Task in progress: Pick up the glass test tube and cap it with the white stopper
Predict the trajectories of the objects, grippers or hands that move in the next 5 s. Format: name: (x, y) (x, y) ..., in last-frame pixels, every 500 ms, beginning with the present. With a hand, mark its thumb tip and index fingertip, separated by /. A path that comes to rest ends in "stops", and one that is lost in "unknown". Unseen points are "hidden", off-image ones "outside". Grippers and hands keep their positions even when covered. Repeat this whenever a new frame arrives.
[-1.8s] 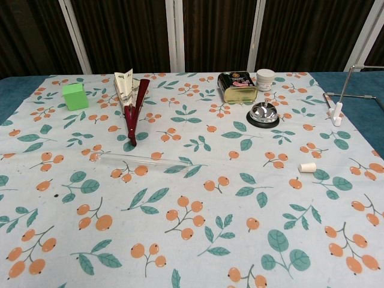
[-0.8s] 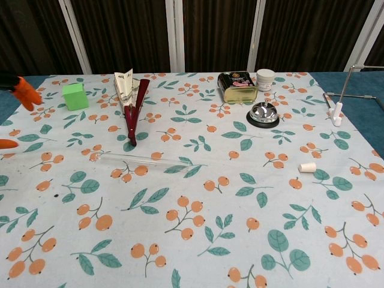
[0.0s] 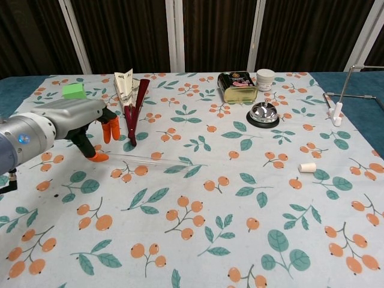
clear glass test tube: (143, 160) (143, 160) (143, 160) (143, 160) (144, 160) (148, 152) (151, 135) (146, 114) (139, 91) (126, 78) (116, 68)
left robot hand: (107, 157)/(116, 139) (122, 164)/(128, 150) (126, 166)/(130, 155) (128, 167)/(133, 155) (132, 167)/(136, 156) (140, 160)/(142, 148) (144, 144)/(144, 132) (139, 124)/(139, 111) (131, 102)/(130, 89) (118, 89)/(118, 76) (108, 80)/(108, 67)

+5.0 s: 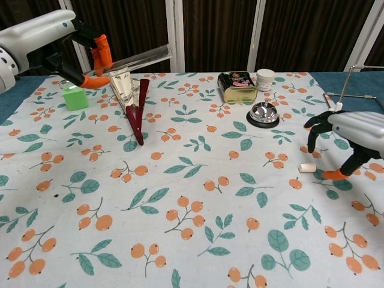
clear glass test tube: (116, 68) (118, 71) (120, 74) (122, 75) (126, 76) (144, 75) (169, 70) (171, 70) (171, 72) (172, 74) (174, 75)
white stopper: (307, 167) (307, 167) (307, 167) (309, 167) (307, 147) (300, 91) (292, 40) (277, 35) (256, 35) (245, 35) (242, 36)
left robot hand: (108, 80)/(108, 67) (110, 83)/(110, 70) (113, 85)/(112, 72) (114, 87)/(114, 74) (119, 88)/(118, 75) (137, 87)/(135, 75) (163, 83)/(159, 73) (165, 84)/(161, 73) (166, 85)/(162, 74) (168, 87)/(163, 77) (170, 87)/(165, 78)
right robot hand: (322, 174)/(311, 152) (316, 176)/(305, 155) (312, 174)/(307, 158) (312, 173)/(310, 161) (310, 154)/(309, 141) (304, 99)/(303, 85) (295, 49)/(295, 32) (280, 43)/(279, 28) (260, 43)/(259, 27) (249, 43)/(248, 27) (246, 43)/(244, 28)

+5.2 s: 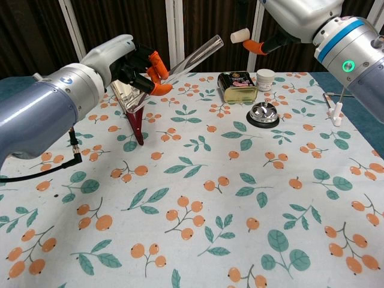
clear glass test tube: (175, 75) (176, 80) (175, 79) (178, 80) (181, 79) (184, 82) (186, 84) (186, 84) (186, 84) (188, 85) (189, 86)
white stopper: (240, 36) (240, 36) (239, 38) (240, 37) (239, 40) (237, 41) (237, 41) (239, 41) (238, 41) (239, 42) (238, 45)
left robot hand: (171, 87)/(166, 78) (173, 92)/(167, 83) (173, 90)/(166, 82) (175, 91)/(169, 83) (179, 91)/(173, 83) (182, 94)/(176, 86) (185, 95)/(178, 87) (186, 95)/(178, 88) (185, 95)/(178, 88) (188, 95)/(180, 88) (189, 96)/(182, 88)
right robot hand: (244, 44)/(242, 28) (244, 44)/(242, 28) (243, 45)/(241, 30) (244, 45)/(242, 29) (243, 47)/(241, 31) (241, 48)/(239, 33) (241, 49)/(239, 33) (242, 49)/(240, 33) (242, 49)/(240, 33) (242, 50)/(240, 34) (241, 53)/(239, 36)

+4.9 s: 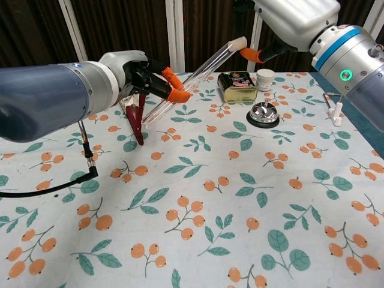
clear glass test tube: (189, 85) (190, 87) (192, 88) (193, 86) (196, 82) (190, 88) (177, 97) (177, 110) (179, 130) (183, 144) (175, 154)
white stopper: (238, 44) (238, 47) (240, 49) (241, 46) (242, 42) (247, 88) (234, 98) (233, 111) (234, 133) (232, 148) (226, 159)
left robot hand: (189, 95)/(181, 88) (191, 97)/(183, 89) (194, 97)/(185, 89) (196, 95)/(188, 88) (197, 92)/(190, 84) (193, 95)/(187, 85) (181, 105)/(175, 95) (180, 116)/(175, 107) (181, 137)/(177, 127) (178, 151)/(175, 140) (171, 161)/(169, 151)
right robot hand: (241, 52)/(239, 36) (242, 55)/(239, 38) (244, 55)/(241, 40) (244, 53)/(241, 37) (247, 47)/(231, 21) (266, 50)/(247, 13) (283, 53)/(266, 11) (290, 49)/(276, 6) (296, 49)/(285, 3) (317, 58)/(302, 5) (322, 61)/(307, 5)

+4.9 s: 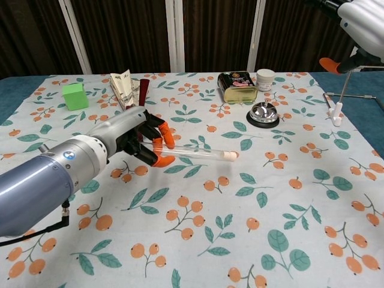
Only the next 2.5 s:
clear glass test tube: (178, 151) (167, 167) (161, 172) (153, 181) (151, 185) (151, 185)
white stopper: (229, 156) (218, 170) (212, 175) (207, 176) stops
left robot hand: (174, 158)/(172, 148) (162, 173)/(160, 163) (153, 178)/(152, 167) (147, 182)/(146, 167) (130, 163)/(133, 142) (74, 136)/(85, 67)
right robot hand: (320, 61)/(306, 5) (326, 62)/(312, 5) (329, 61)/(315, 3) (331, 60)/(319, 1) (347, 65)/(334, 3) outside

